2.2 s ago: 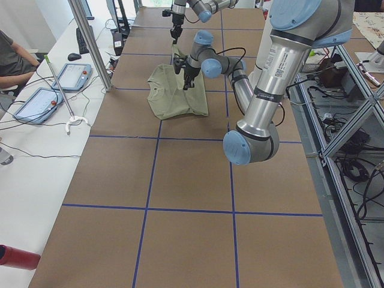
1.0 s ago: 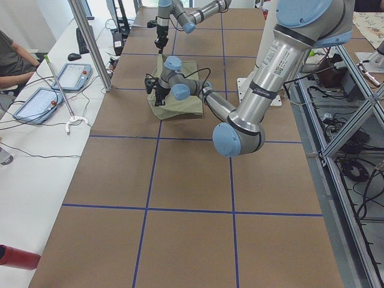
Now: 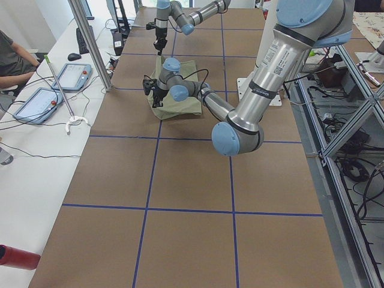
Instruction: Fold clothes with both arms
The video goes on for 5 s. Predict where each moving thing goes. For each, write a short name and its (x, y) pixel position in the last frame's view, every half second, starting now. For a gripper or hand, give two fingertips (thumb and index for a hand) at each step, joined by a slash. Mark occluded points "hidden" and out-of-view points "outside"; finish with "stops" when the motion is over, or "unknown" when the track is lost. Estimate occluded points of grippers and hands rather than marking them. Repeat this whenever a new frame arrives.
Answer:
olive green shirt: (175, 90) (175, 90) (175, 90) (175, 91) (175, 91) (175, 91) (175, 91) (179, 88) (187, 82) (196, 76) (203, 72)
robot's left gripper: (154, 108)/(154, 107) (155, 109)/(154, 106) (157, 110)/(154, 99) (157, 106)/(155, 94) (158, 106)/(155, 94) (158, 106)/(155, 93) (158, 105)/(155, 93) (158, 105)/(155, 92) (158, 103)/(156, 90) stops
robot's right gripper: (160, 56)/(160, 56) (159, 58)/(161, 57) (158, 57)/(164, 54) (175, 57)/(180, 54) (188, 63)/(192, 58) (189, 65)/(193, 61) (190, 66)/(192, 62) (191, 64)/(191, 64) (199, 56)/(199, 56) (218, 52)/(218, 52) (239, 50)/(239, 50)

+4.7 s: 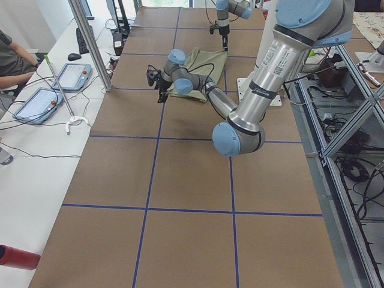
olive green shirt: (199, 74) (206, 71) (209, 70) (208, 70) (208, 70) (208, 70) (208, 70) (208, 70) (207, 70) (206, 71) (201, 74)
robot's left gripper: (159, 103)/(156, 90) (160, 101)/(157, 88) (170, 96)/(168, 84) (198, 93)/(193, 82) (216, 95)/(209, 84) (215, 97)/(209, 88) (215, 97)/(209, 88) (213, 98)/(208, 90) (211, 96)/(209, 92) (205, 93)/(205, 92) (189, 96)/(188, 96)
robot's right gripper: (227, 52)/(227, 51) (241, 51)/(241, 50) (230, 51)/(231, 47) (209, 43)/(212, 40) (204, 42)/(207, 39) (204, 43)/(207, 40) (204, 43)/(206, 40) (203, 43)/(206, 40) (203, 42)/(206, 39) (202, 41)/(205, 38) (200, 39)/(203, 37)

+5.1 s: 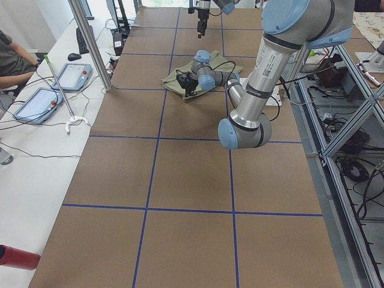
olive green shirt: (200, 75) (193, 79) (187, 84) (181, 87) (176, 88) (173, 89) stops
robot's left gripper: (185, 97)/(185, 97) (167, 102)/(167, 101) (152, 100)/(152, 100) (139, 94)/(139, 93) (134, 93)/(133, 93) (132, 94)/(131, 86) (136, 97)/(135, 85) (148, 95)/(149, 82) (161, 91)/(162, 78) (165, 91)/(167, 78) (167, 92)/(169, 78)
robot's right gripper: (200, 39)/(203, 37) (197, 38)/(201, 36) (196, 38)/(200, 36) (196, 37)/(199, 35) (195, 37)/(199, 35) (194, 36)/(197, 35) (193, 40)/(196, 38) (196, 55)/(198, 50) (199, 72)/(199, 64) (202, 78)/(202, 69) (205, 81)/(205, 72)

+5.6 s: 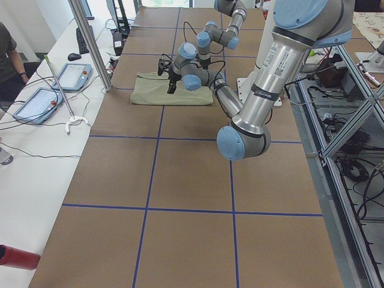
human hand on the right: (25, 82)/(28, 85) (22, 83)/(25, 86) (29, 66)/(32, 69) (34, 52)/(38, 55) outside outside outside outside outside outside (67, 17)/(70, 20)
robot's left gripper: (169, 93)/(170, 80) (170, 93)/(171, 80) (171, 92)/(172, 79) (171, 92)/(172, 79) (171, 93)/(173, 80) (171, 98)/(172, 85) (172, 103)/(173, 90) stops
robot's right gripper: (206, 80)/(206, 70) (205, 77)/(205, 68) (205, 70)/(204, 61) (199, 64)/(198, 56) (189, 70)/(188, 62) (182, 77)/(181, 69) (180, 78)/(179, 71) (177, 78)/(176, 73) stops

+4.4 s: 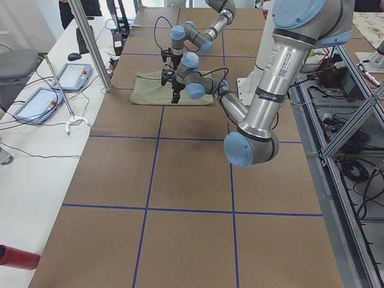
human hand on the left: outside outside (53, 39)/(54, 44) (72, 55)/(76, 58) stops
human hand on the right: outside outside (70, 22)/(73, 24) (76, 32)/(80, 31) stops
robot's left gripper: (173, 103)/(173, 90) (173, 103)/(173, 90) (173, 103)/(173, 90) (173, 102)/(174, 89) (173, 101)/(173, 88) (173, 101)/(174, 88) (173, 99)/(173, 86) (172, 95)/(174, 82) (173, 89)/(175, 75) stops
robot's right gripper: (177, 78)/(176, 74) (177, 78)/(176, 76) (177, 78)/(177, 76) (177, 78)/(177, 77) (177, 76)/(177, 76) (180, 68)/(180, 68) (180, 68)/(179, 65) (173, 71)/(172, 63) (164, 74)/(162, 65) (160, 75)/(158, 66) (160, 75)/(158, 67)

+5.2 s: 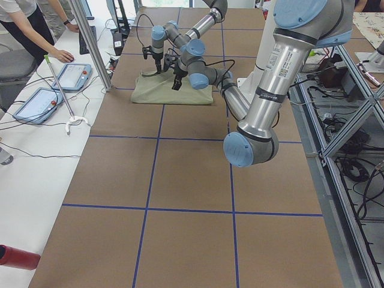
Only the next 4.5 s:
robot's left gripper: (173, 89)/(175, 75) (173, 89)/(175, 75) (178, 90)/(178, 76) (204, 92)/(198, 80) (212, 102)/(204, 91) (211, 105)/(204, 95) (213, 105)/(206, 96) (210, 105)/(206, 98) stops
robot's right gripper: (159, 74)/(157, 65) (156, 66)/(154, 57) (156, 62)/(155, 55) (168, 60)/(167, 54) (175, 62)/(175, 57) stops

